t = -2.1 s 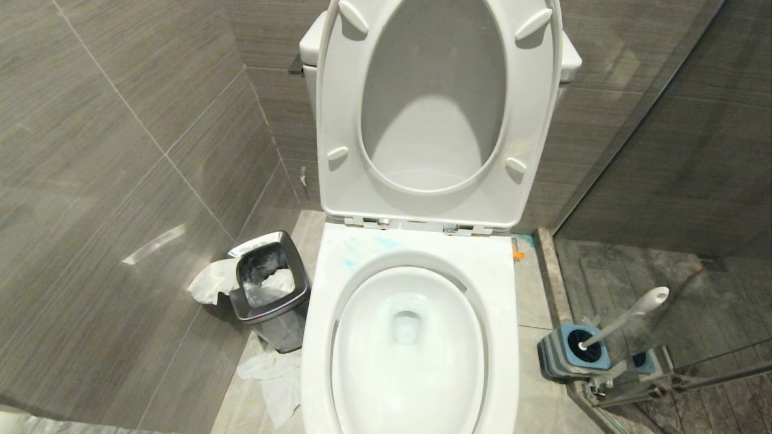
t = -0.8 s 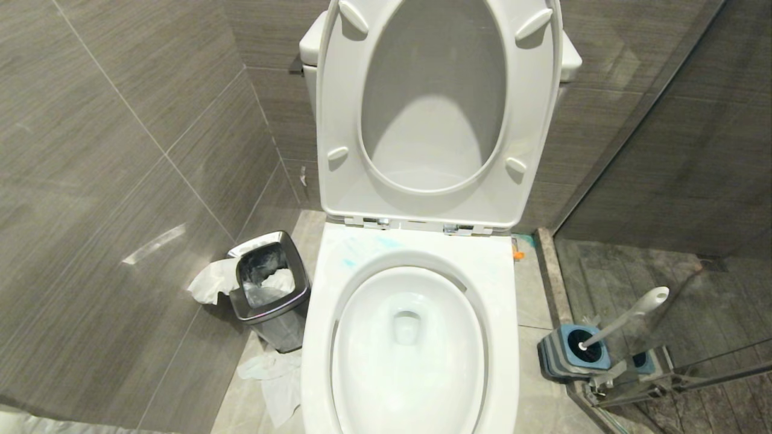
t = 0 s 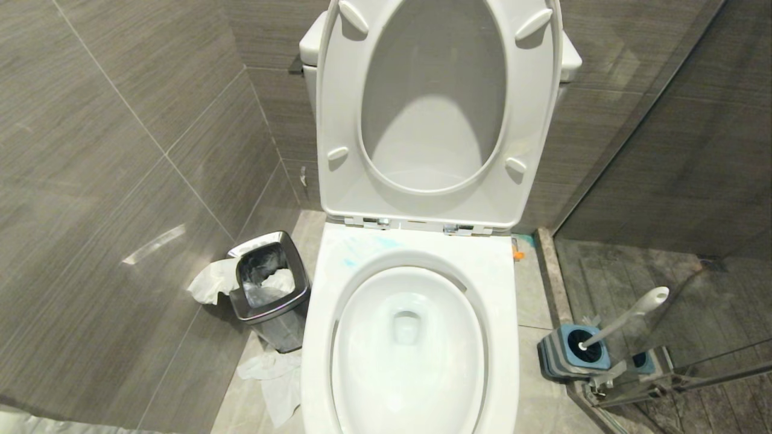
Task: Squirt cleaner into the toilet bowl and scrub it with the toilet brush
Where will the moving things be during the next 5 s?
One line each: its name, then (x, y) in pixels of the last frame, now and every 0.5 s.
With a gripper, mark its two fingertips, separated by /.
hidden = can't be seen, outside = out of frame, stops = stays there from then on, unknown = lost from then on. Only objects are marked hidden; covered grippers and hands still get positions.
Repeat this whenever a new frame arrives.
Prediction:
white toilet cleaner bottle with orange cap: (504, 275) (504, 275) (504, 275) (504, 275) (504, 275) (504, 275) (511, 260) (523, 245) hidden hidden hidden

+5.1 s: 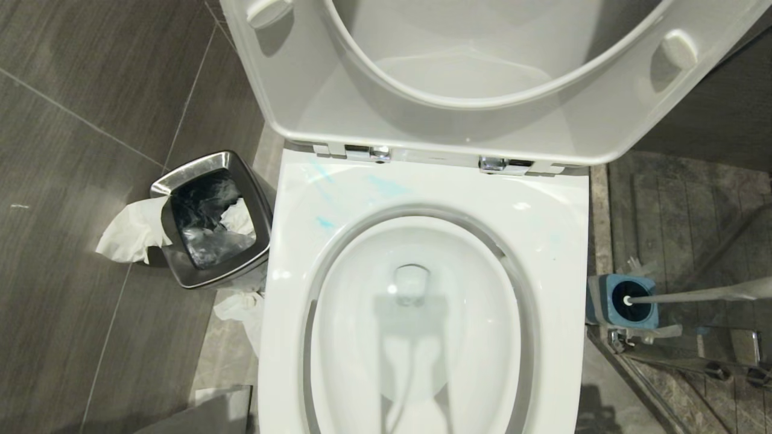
robot's right gripper: outside outside outside outside (662, 293)/(663, 293) (601, 279)/(602, 279) (567, 271)/(590, 273) (543, 243)/(580, 244) (522, 221)/(563, 218) (511, 209)/(553, 203) (507, 199)/(550, 191)

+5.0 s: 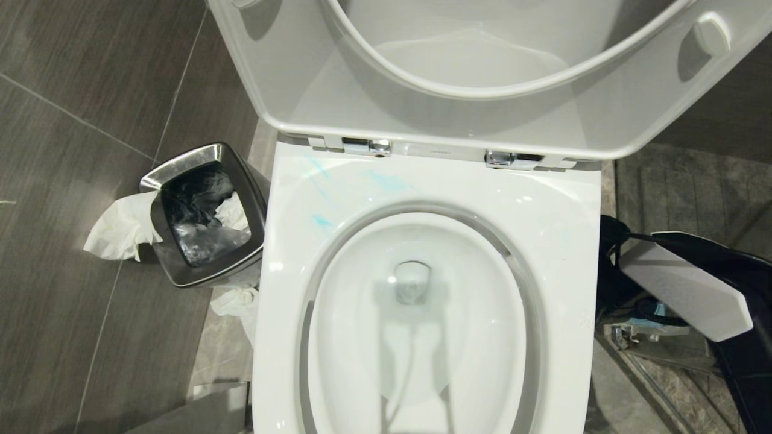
robot's right gripper: (507, 199)/(550, 191) (505, 194)/(548, 185) (505, 187)/(550, 177) (504, 194)/(548, 184) (504, 191)/(548, 181) (504, 188)/(548, 178) (504, 187)/(548, 177) (505, 187)/(549, 177) (514, 185)/(539, 180) (520, 184)/(542, 180) (537, 179)/(561, 178)

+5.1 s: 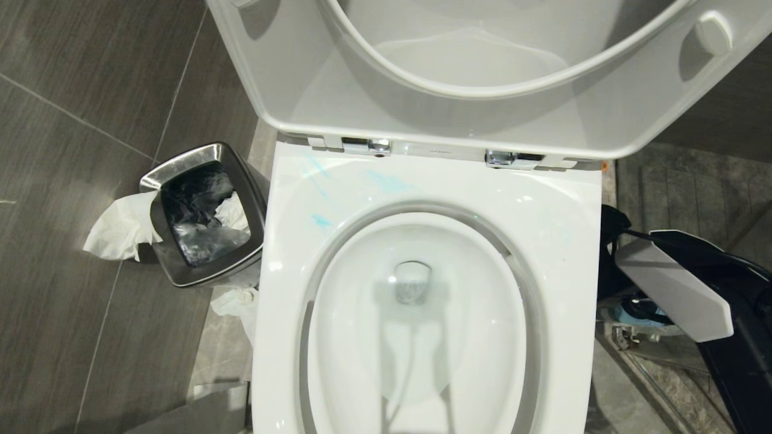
white toilet cleaner bottle with orange cap: (575, 200) (604, 180) (648, 158) (701, 149) (748, 171) (766, 235) (771, 265) (771, 294) (771, 329) (771, 357) (771, 363)
robot's right gripper: (543, 177)/(567, 176) (571, 161)/(598, 160) (614, 155)/(648, 154) (683, 142)/(726, 142) (771, 132)/outside outside outside outside outside outside outside

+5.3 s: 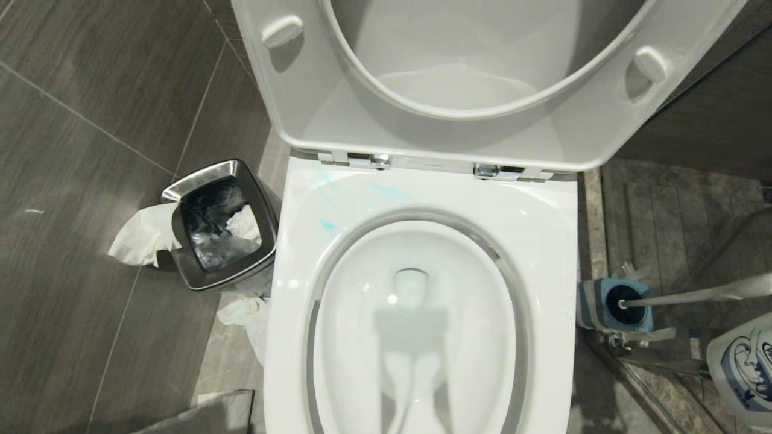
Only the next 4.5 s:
white toilet cleaner bottle with orange cap: (771, 365) (771, 368) (771, 371) (771, 375) (771, 374) (771, 370) (771, 355) (760, 323) (731, 286) (696, 254)
robot's right gripper: outside outside outside outside outside outside outside (770, 279)/outside (722, 268)/(767, 261) (663, 243)/(706, 235)

